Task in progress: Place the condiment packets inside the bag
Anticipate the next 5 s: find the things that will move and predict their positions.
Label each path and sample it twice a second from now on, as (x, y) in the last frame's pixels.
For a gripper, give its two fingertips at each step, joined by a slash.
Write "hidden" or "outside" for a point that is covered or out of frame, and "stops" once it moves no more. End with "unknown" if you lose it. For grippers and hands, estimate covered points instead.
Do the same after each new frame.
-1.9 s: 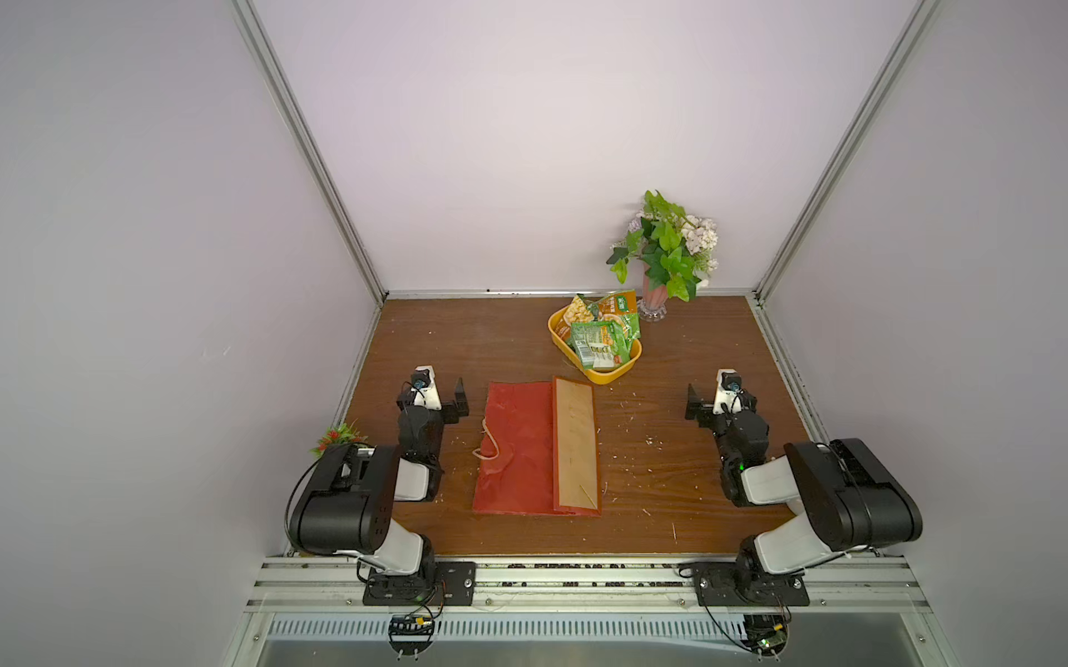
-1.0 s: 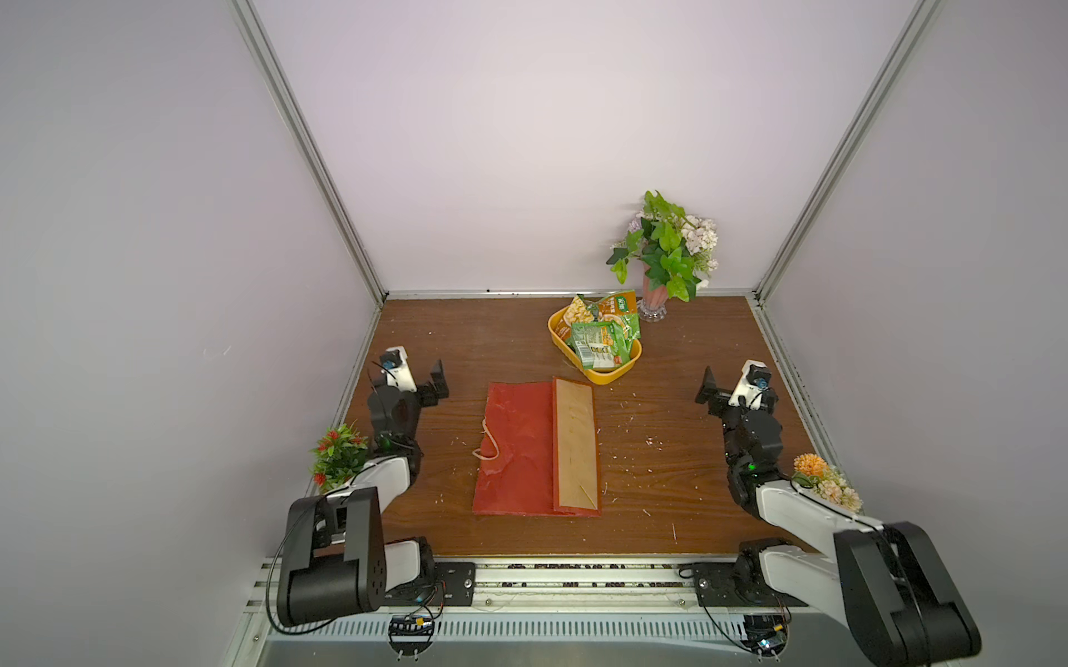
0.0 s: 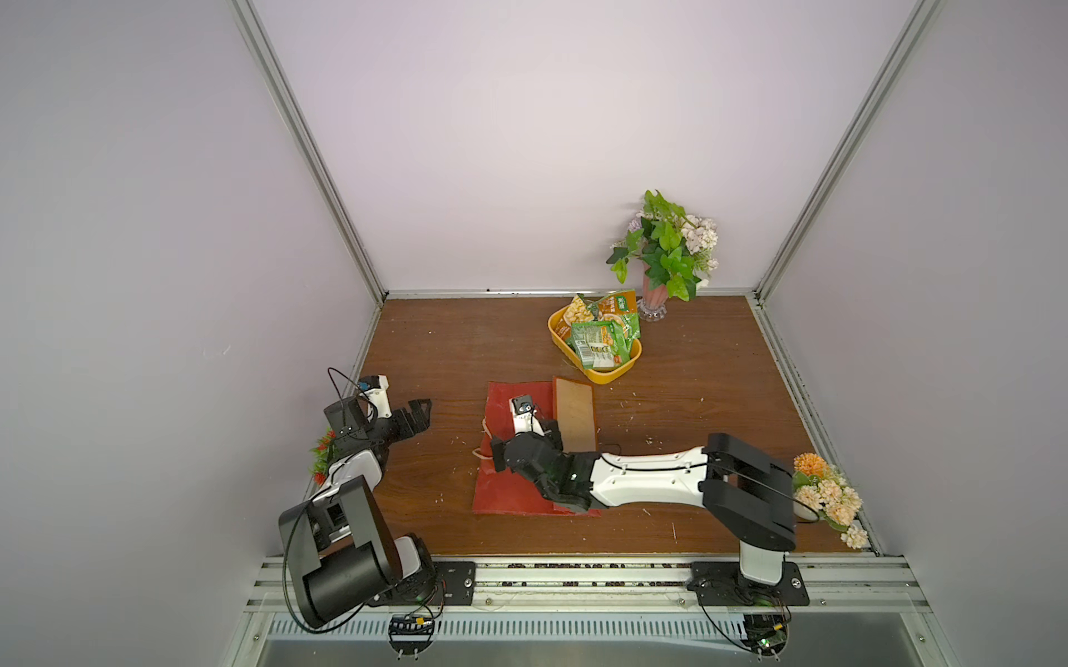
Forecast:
red paper bag: (536, 447) (536, 447) (539, 446) (517, 444) (486, 437) (488, 436) (490, 433) (489, 424) (444, 377) (455, 377) (466, 377)
robot's left gripper: (398, 410)/(430, 401) (399, 412)/(431, 403) (399, 413)/(431, 404) (407, 406)/(438, 399) (426, 388)/(448, 389) (434, 385)/(460, 394) (459, 385)/(481, 393) (480, 380)/(480, 380) (449, 340)/(449, 340) (463, 348)/(463, 348) (463, 346)/(463, 346)
robot's right gripper: (493, 432)/(533, 420) (455, 452)/(495, 436) (476, 446)/(482, 443) (475, 421)/(476, 420) (480, 411)/(480, 410) (486, 413)/(486, 413) (492, 412)/(493, 412) (500, 406)/(500, 405) (507, 399)/(545, 385) (490, 400)/(532, 395) (486, 381)/(511, 381)

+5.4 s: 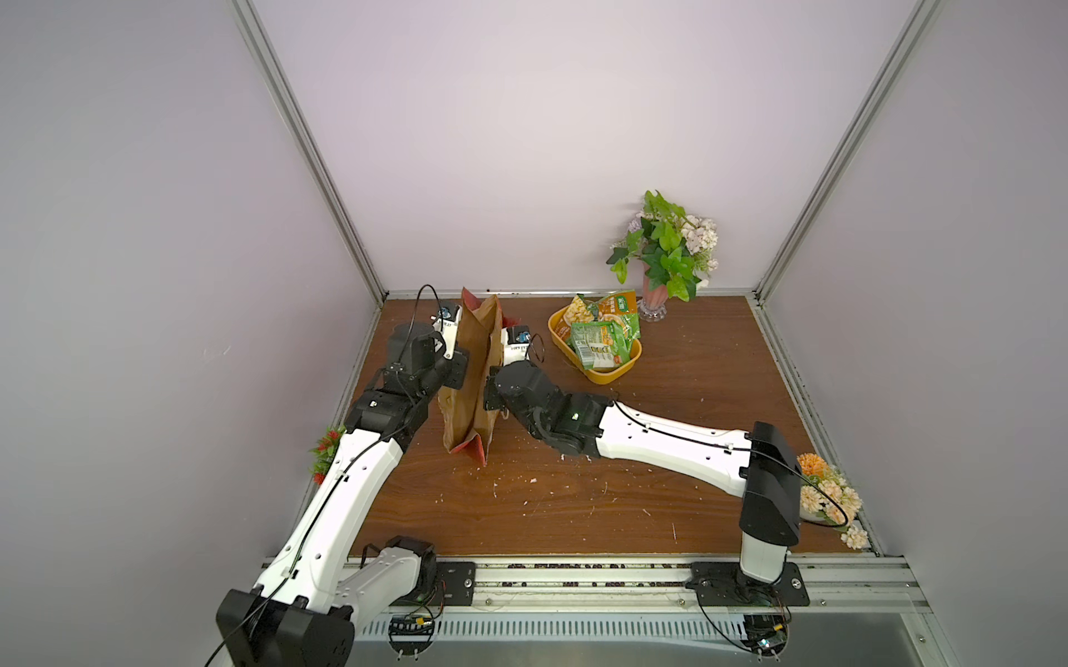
red paper bag: (476, 377) (481, 379) (486, 380) (491, 382) (503, 385) (503, 379) (517, 374) stops
robot's left gripper: (457, 342)/(457, 342) (439, 332)/(439, 332) (425, 333)/(425, 333) (433, 339)/(433, 339) (445, 323)/(475, 339) (410, 311)/(461, 326) (401, 327)/(449, 336) (389, 346)/(434, 347) (411, 378)/(450, 376) (426, 393)/(460, 391) (424, 393)/(458, 391)
robot's right gripper: (490, 366)/(491, 366) (500, 354)/(501, 354) (518, 360)/(519, 360) (535, 364)/(536, 364) (525, 365)/(525, 364) (526, 351)/(527, 351) (522, 342)/(544, 336) (515, 309)/(560, 300) (612, 307)/(657, 310) (604, 375)/(638, 373) (576, 366)/(608, 359)

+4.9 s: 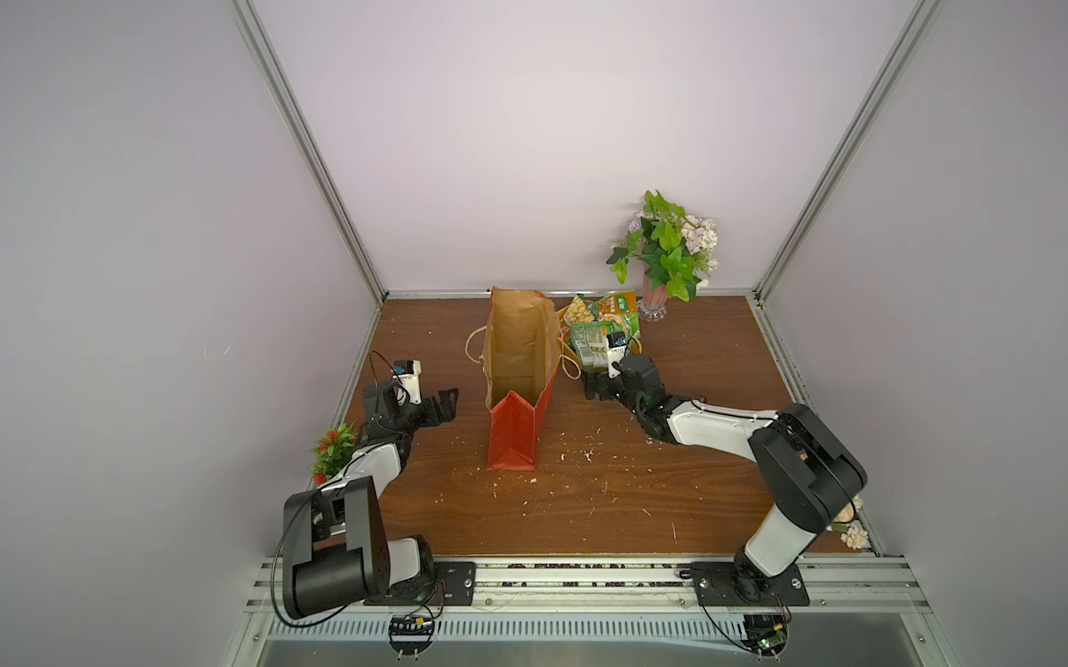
green and white condiment packet: (599, 344) (599, 341) (601, 339) (612, 328) (613, 313) (568, 318) (512, 328) (511, 352) (511, 380) stops
robot's right gripper: (580, 369)/(612, 362) (569, 350)/(598, 344) (581, 348)/(593, 345) (606, 334)/(607, 334) (616, 317)/(616, 317) (571, 290)/(571, 290) (515, 330)/(515, 330) (505, 305)/(529, 296) (596, 296)/(627, 300) (582, 330)/(608, 336) (570, 335)/(590, 343)

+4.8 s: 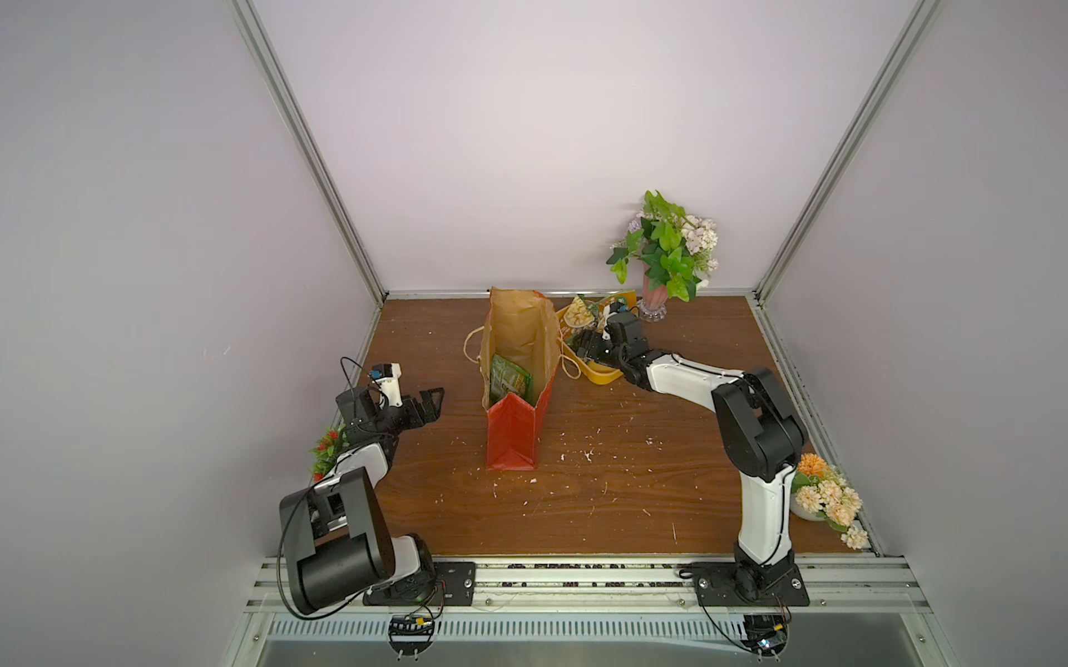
green and yellow condiment packet: (579, 322) (579, 322) (581, 325) (585, 323) (589, 312) (597, 302) (547, 317) (521, 340) (510, 368) (504, 385) (504, 385)
robot's right gripper: (574, 336)/(596, 345) (565, 324)/(582, 333) (570, 323)/(574, 326) (584, 333)/(586, 334) (586, 331)/(588, 332) (608, 311)/(610, 312) (542, 325)/(545, 325) (519, 319)/(542, 314) (592, 298)/(622, 300) (595, 334)/(623, 338) (588, 327)/(609, 330)

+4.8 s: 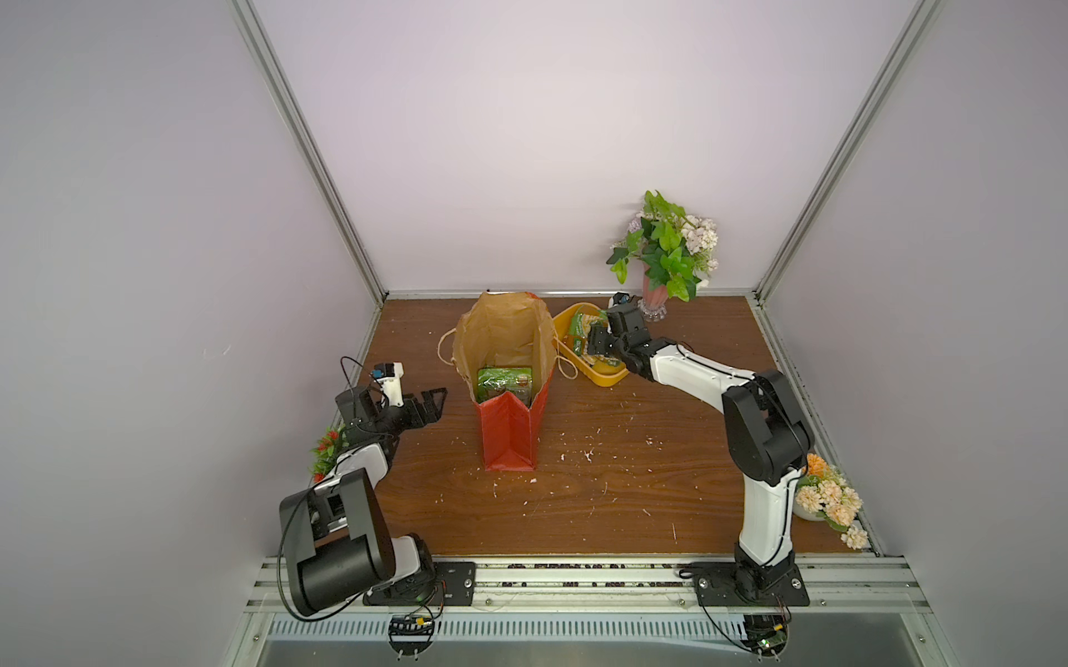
green and orange condiment packet: (604, 345) (609, 338) (614, 331) (619, 323) (557, 318) (518, 323) (514, 344) (510, 365) stops
robot's right gripper: (589, 333)/(614, 336) (590, 326)/(604, 329) (605, 331)/(606, 332) (611, 317)/(613, 317) (557, 318)/(559, 317) (490, 327)/(493, 326) (475, 312)/(490, 305) (566, 317)/(590, 313) (617, 331)/(640, 334) (624, 335)/(645, 338) (622, 316)/(634, 318)

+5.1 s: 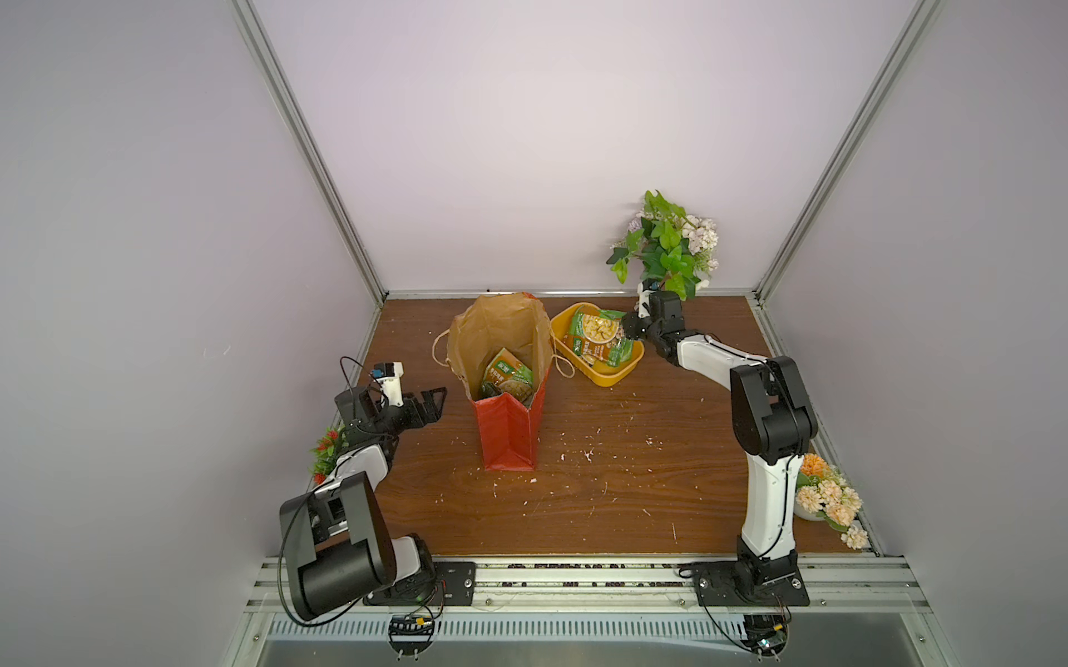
green and orange condiment packet: (604, 333) (606, 329) (604, 322) (581, 320) (534, 332) (499, 347) (505, 371) (511, 390) stops
robot's right gripper: (622, 316)/(632, 317) (628, 318)/(628, 318) (626, 297)/(626, 297) (584, 285)/(584, 285) (530, 280)/(530, 280) (489, 312)/(507, 302) (578, 290)/(610, 285) (603, 318)/(632, 323) (600, 346)/(629, 353) (598, 337)/(627, 346) (596, 333)/(621, 342)

